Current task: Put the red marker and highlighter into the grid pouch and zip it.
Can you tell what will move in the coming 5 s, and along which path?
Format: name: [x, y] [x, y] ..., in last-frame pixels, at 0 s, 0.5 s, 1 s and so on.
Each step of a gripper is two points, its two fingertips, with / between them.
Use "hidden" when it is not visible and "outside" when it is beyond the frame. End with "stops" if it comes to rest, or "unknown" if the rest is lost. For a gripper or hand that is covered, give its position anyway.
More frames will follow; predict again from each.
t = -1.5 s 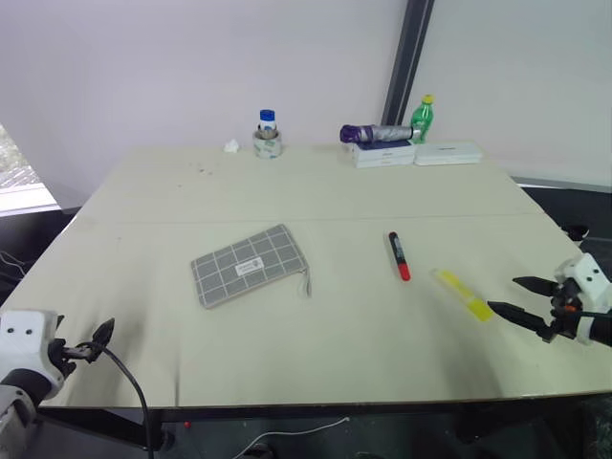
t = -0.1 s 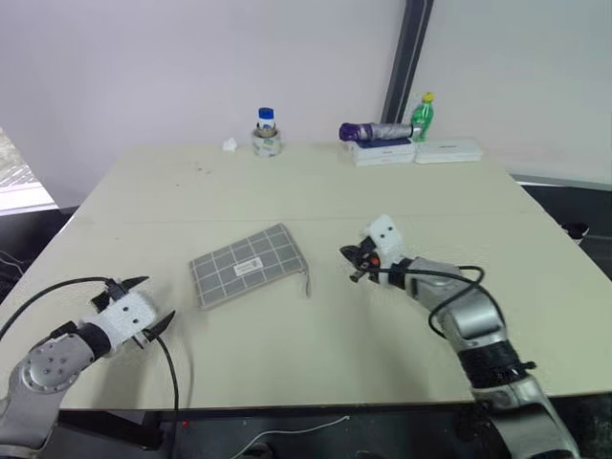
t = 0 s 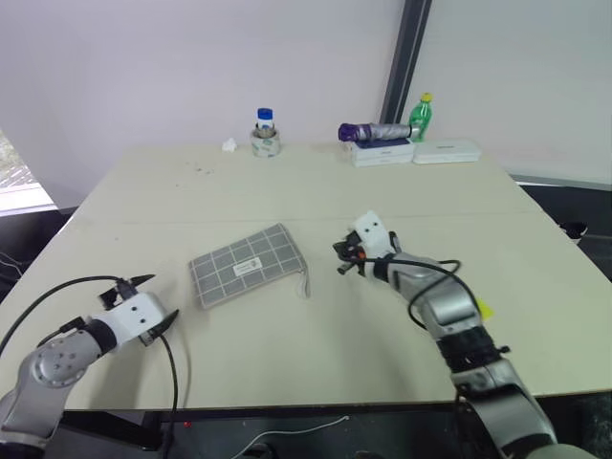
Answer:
gray grid pouch: [247, 265] [244, 266] [242, 266] [239, 266] [234, 265] [232, 265] [233, 266] [240, 262] [249, 262] [275, 266] [293, 256]
yellow highlighter: [462, 293] [461, 292] [460, 292] [457, 291] [450, 288] [451, 288] [451, 288] [451, 288] [451, 288] hidden hidden
left gripper: [156, 275]/[179, 310] [177, 270]/[195, 306] [199, 264]/[212, 303] [221, 271]/[229, 300] [221, 287]/[225, 299] [201, 281]/[210, 307] [177, 280]/[183, 306] [202, 275]/[203, 300] [222, 288]/[219, 296] [239, 289]/[246, 294] [255, 281]/[262, 285]
right gripper: [333, 246]/[339, 243] [317, 252]/[322, 248] [301, 258]/[305, 254] [295, 261]/[299, 257] [298, 262]/[302, 257] [297, 262]/[301, 257] [295, 262]/[298, 257] [295, 262]/[298, 257] [297, 262]/[301, 257] [345, 225]/[351, 218] [345, 254]/[361, 240]

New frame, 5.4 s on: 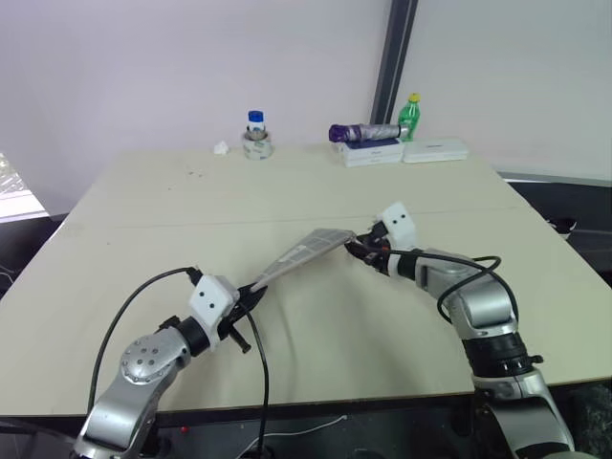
gray grid pouch: [300, 255] [307, 247] [322, 250] [317, 234] [313, 233] [310, 233] [314, 231] [318, 234] [329, 255] [340, 258] [348, 252]
red and black marker: [388, 253] [389, 253] [391, 253] hidden hidden [393, 250] [379, 245] [372, 247] [361, 267] [358, 269] [361, 258]
left gripper: [260, 282]/[268, 286] [275, 280]/[284, 284] [282, 270]/[289, 273] [275, 253]/[282, 256] [278, 254]/[284, 256] [282, 255]/[289, 257] [285, 254]/[292, 256] [288, 257]/[295, 261] [298, 275]/[305, 280] [304, 278]/[311, 283] [308, 272]/[316, 276]
right gripper: [344, 245]/[354, 237] [314, 261]/[320, 256] [289, 281]/[292, 277] [337, 267]/[354, 251] [376, 264]/[388, 248] [395, 258]/[401, 251] [389, 257]/[394, 250] [383, 259]/[389, 253] [373, 274]/[376, 267] [391, 288]/[398, 277] [429, 300]/[443, 284]

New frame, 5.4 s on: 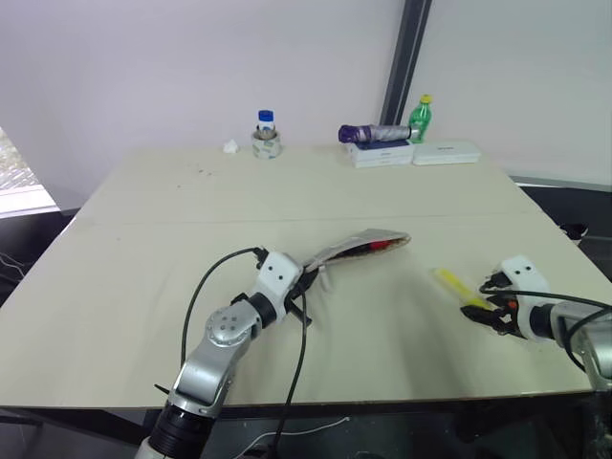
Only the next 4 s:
gray grid pouch: [355, 248] [357, 251] [359, 255] [362, 266] [367, 264] [341, 220] [351, 210] [359, 222] [351, 240]
red and black marker: [363, 249] [363, 253] [363, 257] [370, 271] hidden hidden hidden hidden hidden
yellow highlighter: [462, 294] [443, 286] [418, 276] [392, 282] [370, 272] hidden hidden hidden hidden
left gripper: [312, 267]/[319, 270] [313, 269]/[321, 273] [316, 272]/[323, 277] [324, 284]/[330, 290] [321, 276]/[327, 282] [316, 238]/[321, 242] [324, 231]/[328, 236] [324, 243]/[326, 247] [312, 260]/[314, 263]
right gripper: [460, 309]/[480, 289] [448, 300]/[461, 284] [426, 293]/[436, 277] [401, 297]/[409, 279] [391, 292]/[411, 256] [360, 269]/[382, 233] [339, 255]/[351, 237] [355, 238]/[361, 233] [396, 224]/[402, 219]

